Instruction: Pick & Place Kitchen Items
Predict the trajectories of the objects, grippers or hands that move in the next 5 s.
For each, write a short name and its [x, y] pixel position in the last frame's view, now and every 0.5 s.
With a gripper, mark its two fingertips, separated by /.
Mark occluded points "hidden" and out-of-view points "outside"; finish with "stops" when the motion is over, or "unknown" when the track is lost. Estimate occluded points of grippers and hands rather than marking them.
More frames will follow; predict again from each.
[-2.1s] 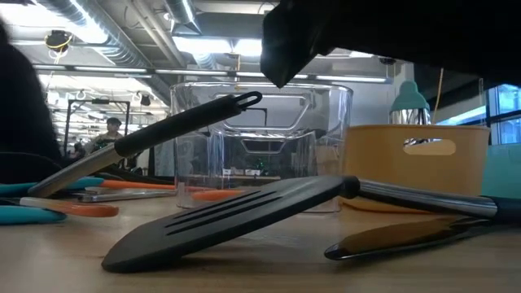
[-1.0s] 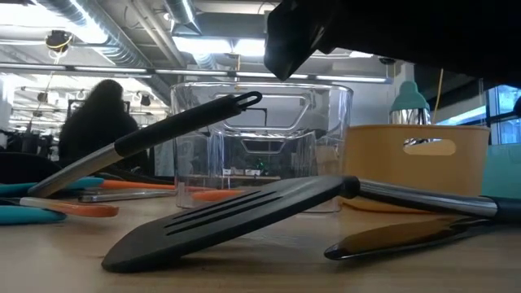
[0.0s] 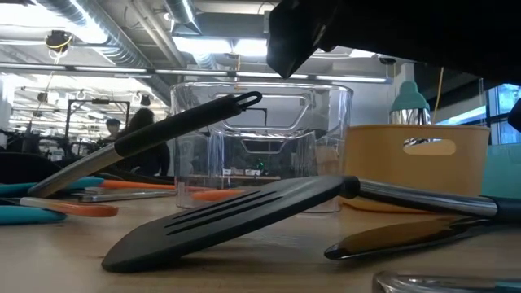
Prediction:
steel table knife: [440, 233] [440, 233] [440, 233] [440, 233] [440, 233] [434, 232] [424, 230] [418, 230] stops
shiny steel-handled utensil: [452, 286] [451, 288] [452, 289] [456, 290] [453, 264] [444, 251] [436, 258] [429, 266] [423, 274] stops

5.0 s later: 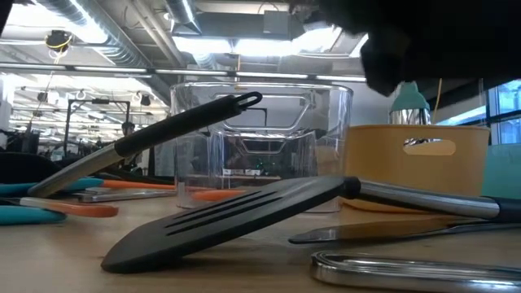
black slotted spatula: [313, 208] [316, 209] [319, 210] [321, 211] [324, 213] [324, 217] [319, 214] [312, 210] [309, 208] [304, 207] hidden
steel table knife: [418, 230] [418, 230] [418, 230] [418, 230] [418, 230] [414, 228] [411, 227] [407, 226] stops
left gripper: outside outside outside outside outside outside outside [396, 65]/[427, 46] [424, 108]/[445, 93] [394, 199]/[394, 185] outside

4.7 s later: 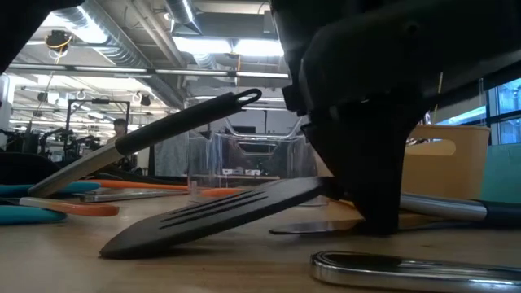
black and steel ladle: [116, 150] [118, 156] [121, 162] [121, 158] [121, 153] [121, 147] stops

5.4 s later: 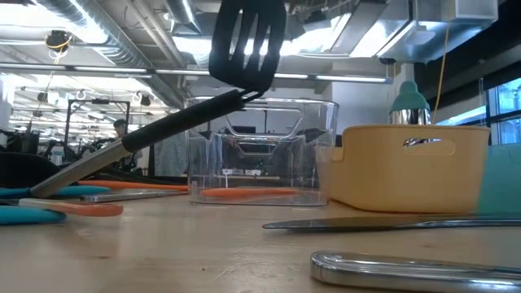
black slotted spatula: [249, 28] [274, 24] [272, 17] [267, 10] [262, 9] [230, 7] [237, 16] [243, 24] [246, 22] [249, 19] [252, 16]
clear plastic bin: [260, 151] [260, 151] [260, 151] [260, 151] [260, 151] [259, 151] [253, 150] [246, 150] stops

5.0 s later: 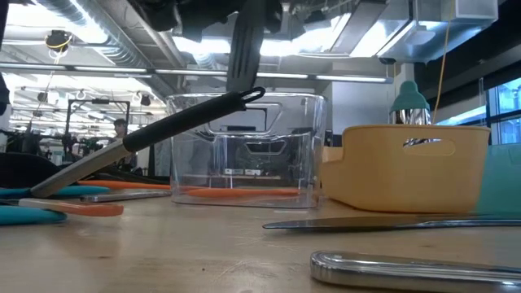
black slotted spatula: [252, 16] [259, 21] [265, 25] [271, 31] [271, 46] [271, 60] [272, 75] [275, 90] [276, 102] [271, 104] [269, 104]
clear plastic bin: [246, 150] [246, 150] [246, 150] [247, 150] [252, 150] [258, 150] [262, 150] stops
left gripper: [277, 29]/[269, 20] [281, 32]/[276, 20] [285, 34]/[284, 20] [288, 36]/[289, 21] [287, 38]/[285, 29] [285, 39]/[281, 37] [285, 45]/[279, 48] [289, 64]/[283, 66] [290, 80]/[284, 81] [284, 83]/[278, 84] [281, 84]/[276, 85]

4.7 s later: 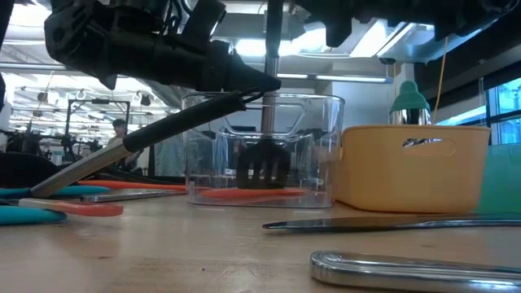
black slotted spatula: [269, 104] [269, 104] [258, 107] [252, 108] [246, 110] [248, 111] [254, 111] stops
left gripper: [281, 84]/[276, 85] [280, 85]/[275, 86] [272, 98]/[262, 98] [256, 99]/[255, 93] [241, 99]/[249, 89] outside outside outside outside outside outside

